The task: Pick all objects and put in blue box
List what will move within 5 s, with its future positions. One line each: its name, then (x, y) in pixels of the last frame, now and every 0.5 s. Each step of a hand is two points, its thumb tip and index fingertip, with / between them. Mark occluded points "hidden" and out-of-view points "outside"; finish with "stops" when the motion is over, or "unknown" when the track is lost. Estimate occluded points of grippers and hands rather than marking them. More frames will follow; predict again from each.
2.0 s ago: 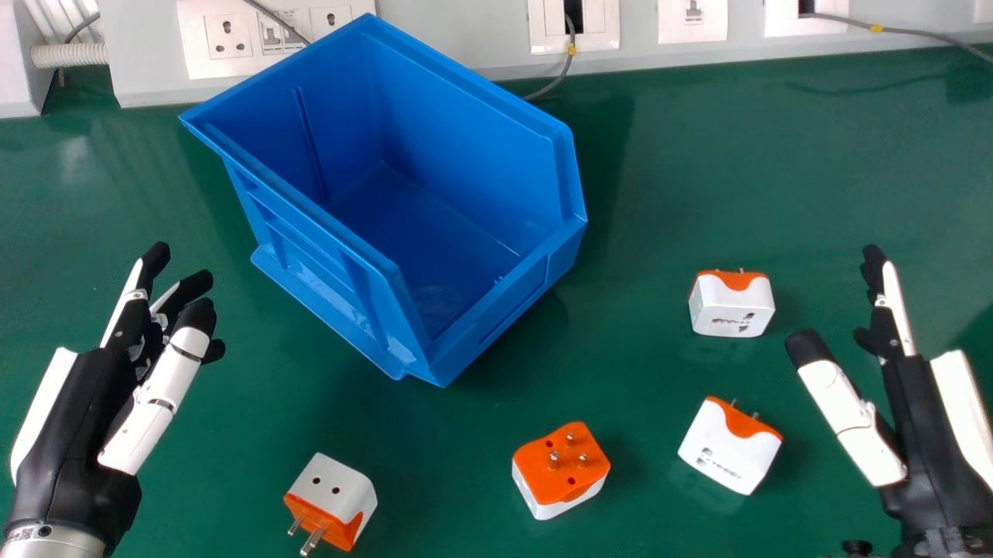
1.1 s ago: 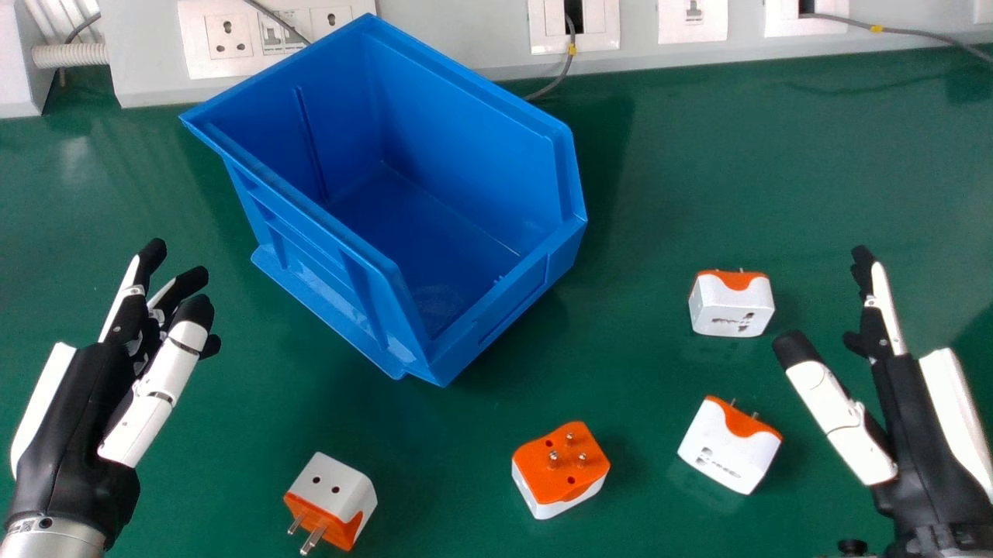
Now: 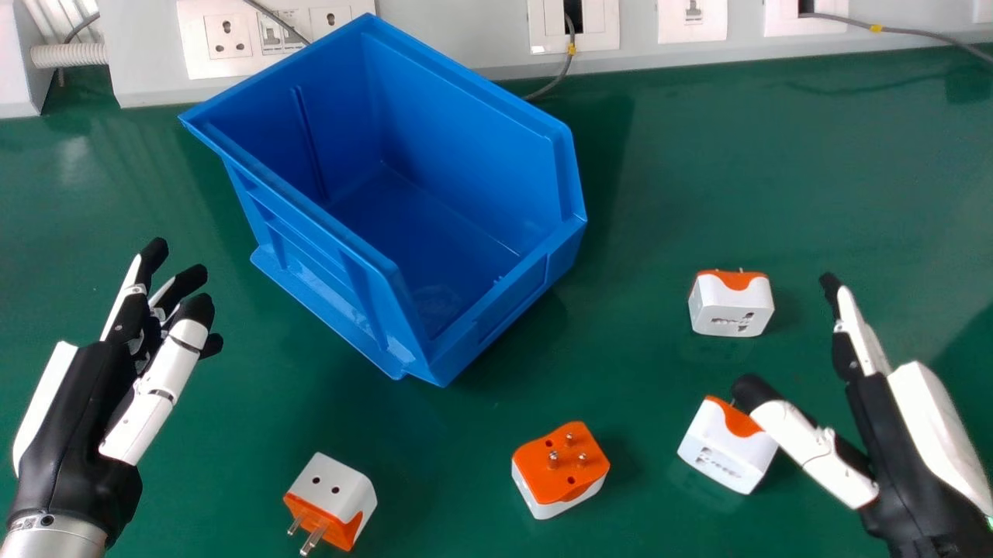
left robot hand: (203, 301)/(160, 243) (200, 304)/(161, 248) (198, 298)/(161, 243) (196, 292)/(160, 239) (193, 289)/(159, 237) (188, 288)/(158, 237) (185, 286)/(157, 237) (185, 284)/(157, 234) (187, 279)/(159, 228) stops
right robot hand: (743, 386)/(827, 279) (706, 439)/(797, 319) (686, 453)/(781, 331) (666, 467)/(764, 343) (665, 479)/(753, 348) (676, 489)/(746, 349) (687, 498)/(739, 351) (692, 500)/(733, 356) (701, 498)/(730, 357) (708, 495)/(729, 359) (705, 505)/(725, 370)

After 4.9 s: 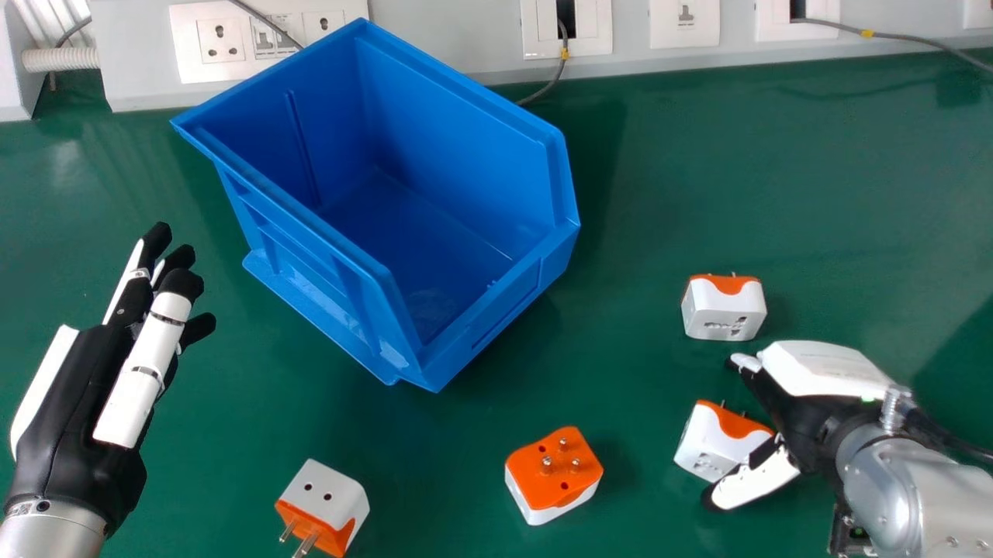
right robot hand: (708, 499)/(729, 364) (697, 528)/(709, 393) (690, 535)/(699, 401) (688, 527)/(696, 398) (683, 515)/(689, 396) (677, 510)/(667, 394) (677, 502)/(672, 405) (680, 501)/(680, 408) (699, 493)/(698, 402) (709, 488)/(709, 398) (708, 491)/(711, 400)

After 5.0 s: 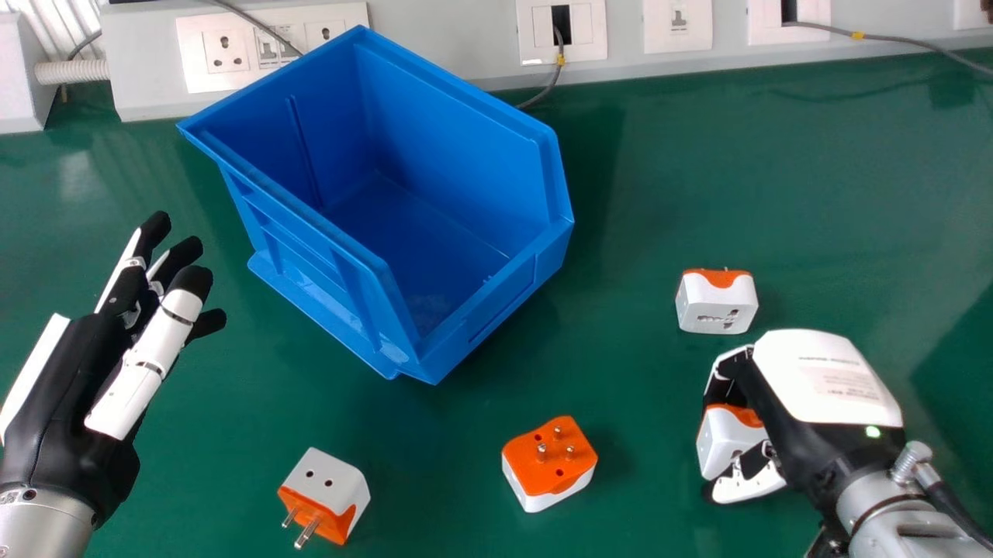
white and orange plug adapter: (742, 443) (737, 417) (705, 351) (654, 275) (599, 214) (545, 198) (490, 183) (445, 172) (436, 180) (414, 207) (417, 222)
left robot hand: (200, 273)/(161, 217) (197, 277)/(158, 222) (198, 279)/(159, 222) (203, 279)/(163, 223) (211, 282)/(168, 226) (214, 287)/(170, 230) (216, 292)/(172, 234) (219, 296)/(176, 237) (230, 296)/(185, 237) (231, 291)/(185, 233) (237, 291)/(189, 232)
right robot hand: (708, 491)/(711, 400) (697, 471)/(701, 377) (662, 407)/(667, 309) (614, 334)/(613, 233) (560, 272)/(553, 174) (512, 255)/(499, 160) (465, 238)/(446, 146) (426, 226)/(402, 137) (420, 233)/(394, 147) (410, 241)/(387, 165) (412, 249)/(390, 166)

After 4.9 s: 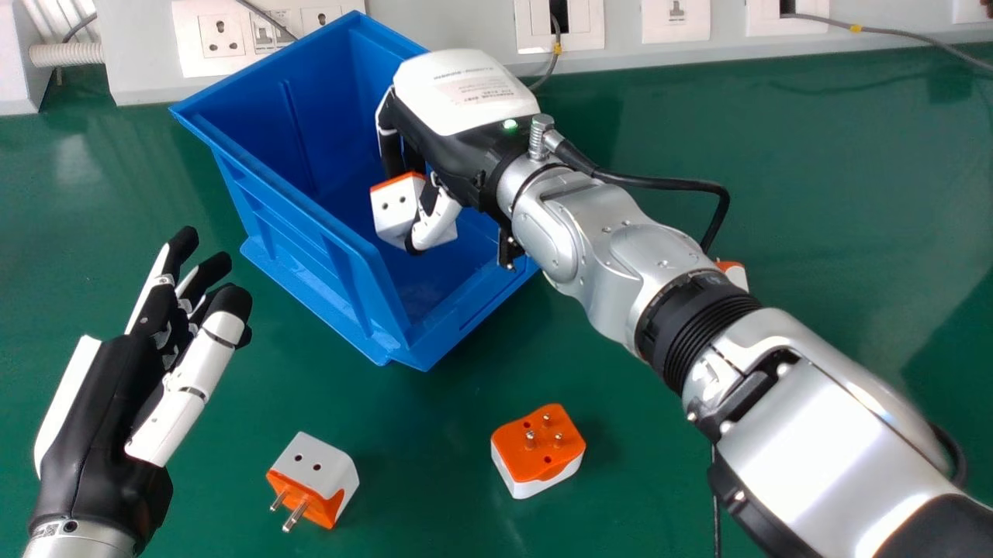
white and orange plug adapter: (413, 211) (433, 267) (458, 222) stops
left robot hand: (237, 291)/(189, 233) (237, 290)/(189, 231) (244, 291)/(194, 233) (248, 287)/(200, 229) (248, 281)/(208, 229) (256, 279)/(216, 229) (252, 282)/(213, 230) (248, 284)/(209, 231) stops
right robot hand: (411, 248)/(391, 167) (416, 254)/(386, 158) (442, 262)/(385, 98) (436, 253)/(382, 81) (430, 237)/(380, 54) (448, 250)/(417, 33) (522, 290)/(524, 64) (596, 330)/(632, 96) (670, 370)/(739, 127) (685, 377)/(733, 159) (700, 379)/(726, 192)

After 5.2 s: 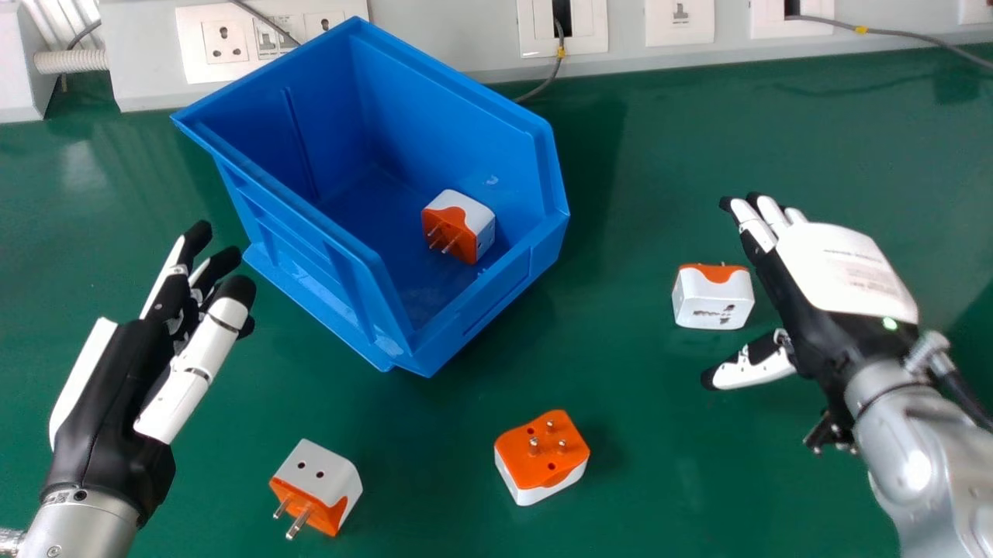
white and orange plug adapter: (720, 301) (720, 301) (720, 301) (720, 301) (720, 301) (720, 301) (720, 301) (717, 305) (715, 306) (714, 295) (708, 282)
right robot hand: (706, 378)/(725, 203) (718, 363)/(714, 211) (725, 370)/(704, 234) (722, 387)/(687, 257) (719, 371)/(691, 247) (716, 356)/(693, 237) (712, 343)/(694, 229) (713, 344)/(694, 252) (713, 343)/(694, 268) (710, 330)/(692, 256) (700, 315)/(686, 244)

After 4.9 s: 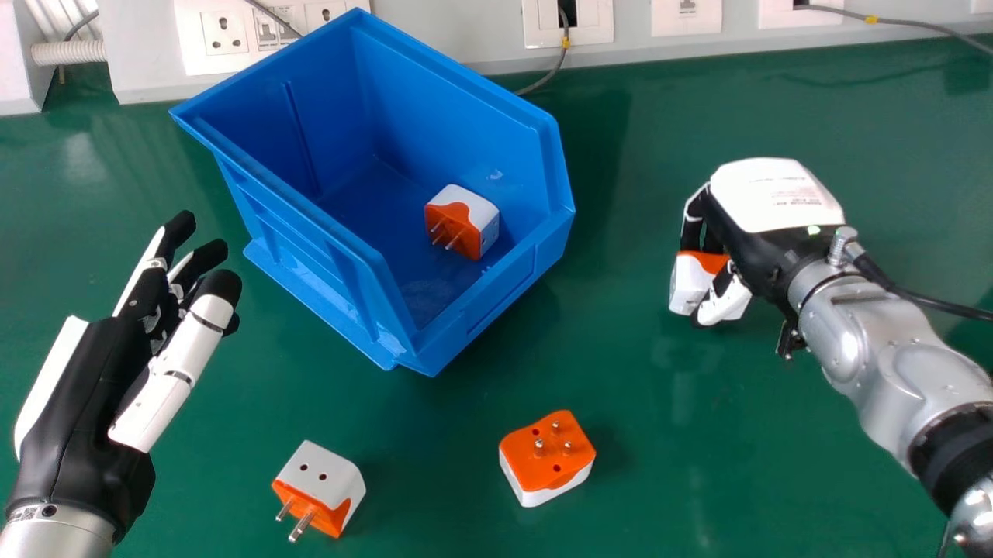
white and orange plug adapter: (709, 285) (702, 271) (683, 263) (665, 267) (649, 262) (594, 226) (529, 191) (477, 174) (433, 208) (393, 249) (377, 265)
left robot hand: (228, 276)/(188, 217) (229, 273)/(188, 215) (233, 270)/(190, 213) (236, 270)/(192, 213) (236, 271)/(192, 214) (240, 270)/(195, 213) (250, 266)/(203, 210) (258, 264)/(210, 210) (268, 263)/(222, 209) (274, 269)/(230, 214) (277, 267)/(235, 212)
right robot hand: (701, 318)/(687, 246) (694, 304)/(682, 232) (674, 299)/(662, 224) (658, 305)/(644, 228) (644, 301)/(629, 223) (594, 269)/(571, 187) (531, 237)/(502, 150) (474, 208)/(448, 126) (426, 198)/(406, 125) (432, 204)/(412, 135) (433, 197)/(416, 129)

